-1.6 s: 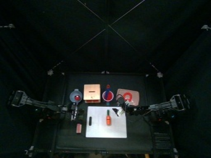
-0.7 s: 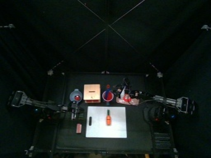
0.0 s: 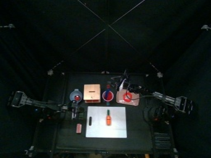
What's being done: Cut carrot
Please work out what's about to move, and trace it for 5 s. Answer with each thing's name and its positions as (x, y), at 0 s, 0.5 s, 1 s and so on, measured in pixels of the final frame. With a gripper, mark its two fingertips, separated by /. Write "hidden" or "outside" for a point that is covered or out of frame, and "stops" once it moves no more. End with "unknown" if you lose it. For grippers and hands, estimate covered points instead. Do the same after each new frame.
robot's right gripper: (110, 83)/(113, 79) (109, 79)/(112, 75) (109, 82)/(111, 81) (115, 89)/(116, 86) (117, 83)/(119, 79) (114, 81)/(116, 79) (112, 81)/(113, 82) (110, 79)/(112, 76) (107, 82)/(110, 80) (107, 88)/(112, 85) (106, 88)/(110, 85)

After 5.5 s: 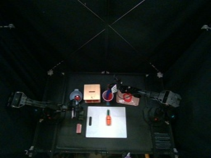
red plastic knife: (109, 93) (108, 89) (106, 89) (104, 94) (102, 97) (101, 97) (101, 97) (102, 98) (102, 98) (101, 98) (99, 99)
blue plastic knife: (107, 93) (106, 95) (105, 98) (108, 99) (110, 99) stops
robot's left gripper: (86, 109)/(86, 110) (86, 109)/(86, 110) (86, 108)/(86, 110) (88, 104)/(88, 109) (94, 100)/(94, 107) (97, 100)/(98, 106) (99, 102)/(100, 106) (99, 103)/(99, 104) (98, 103)/(99, 104) stops
robot's right gripper: (107, 87)/(109, 85) (106, 84)/(108, 83) (108, 83)/(109, 82) (107, 89)/(107, 87) (104, 90)/(104, 89) (104, 90)/(104, 89) (104, 90)/(104, 89) (104, 92)/(105, 90) (105, 94)/(105, 90) (110, 96)/(111, 90) (116, 97)/(118, 93)

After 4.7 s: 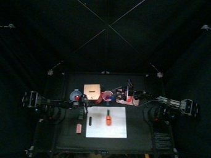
robot's right gripper: (114, 95)/(114, 91) (116, 104)/(118, 100) (120, 109)/(124, 104) (119, 115)/(122, 110) (118, 117)/(122, 113) (117, 113)/(120, 108) (118, 100)/(121, 97) (117, 99)/(121, 97) (119, 90)/(123, 88) (116, 92)/(120, 90) (114, 95)/(116, 95)

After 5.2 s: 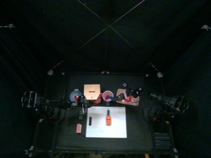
red plastic knife: (98, 99) (98, 99) (98, 99) (98, 99) (99, 105) (101, 111) (103, 112) (105, 113) stops
robot's left gripper: (96, 104)/(96, 105) (95, 104)/(96, 105) (95, 103)/(95, 104) (95, 103)/(95, 104) (95, 108)/(95, 109) (96, 113)/(96, 114) (97, 114)/(97, 115) stops
robot's right gripper: (114, 100)/(116, 99) (115, 100)/(117, 94) (114, 104)/(117, 97) (114, 108)/(117, 101) (112, 106)/(115, 99) (114, 108)/(116, 101) (112, 113)/(113, 106) (110, 117)/(112, 110) (109, 116)/(111, 109) (110, 116)/(112, 109) (110, 115)/(113, 108)

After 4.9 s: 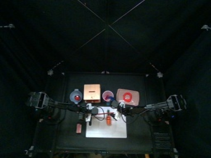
red plastic knife: (105, 113) (105, 113) (105, 113) (105, 113) (105, 114) (106, 114) (107, 117) (108, 118) (109, 118) stops
robot's left gripper: (97, 115)/(97, 116) (97, 115)/(97, 116) (97, 115)/(97, 116) (97, 115)/(97, 116) (98, 115)/(98, 116) (100, 115)/(99, 116) (102, 117)/(101, 119) (102, 120)/(102, 121) (104, 120)/(103, 121) stops
robot's right gripper: (110, 115)/(112, 108) (110, 117)/(112, 110) (109, 117)/(111, 110) (110, 114)/(111, 111) (110, 113)/(110, 112) (112, 113)/(112, 112) (115, 116)/(115, 115) (116, 117)/(116, 117) (117, 118)/(117, 117) stops

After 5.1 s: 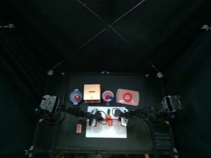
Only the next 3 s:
red plastic knife: (110, 119) (110, 121) (109, 122) (108, 121) (111, 120) (121, 117) (128, 115)
robot's left gripper: (105, 121)/(104, 122) (104, 123)/(104, 124) (104, 124)/(104, 125) (105, 122)/(104, 127) (103, 120)/(102, 125) (99, 119)/(98, 124) (99, 119)/(98, 124)
robot's right gripper: (117, 119)/(117, 119) (117, 121)/(117, 120) (117, 121)/(117, 121) (116, 121)/(116, 120) (119, 120)/(119, 119) (130, 119)/(130, 118) (135, 118)/(137, 114)

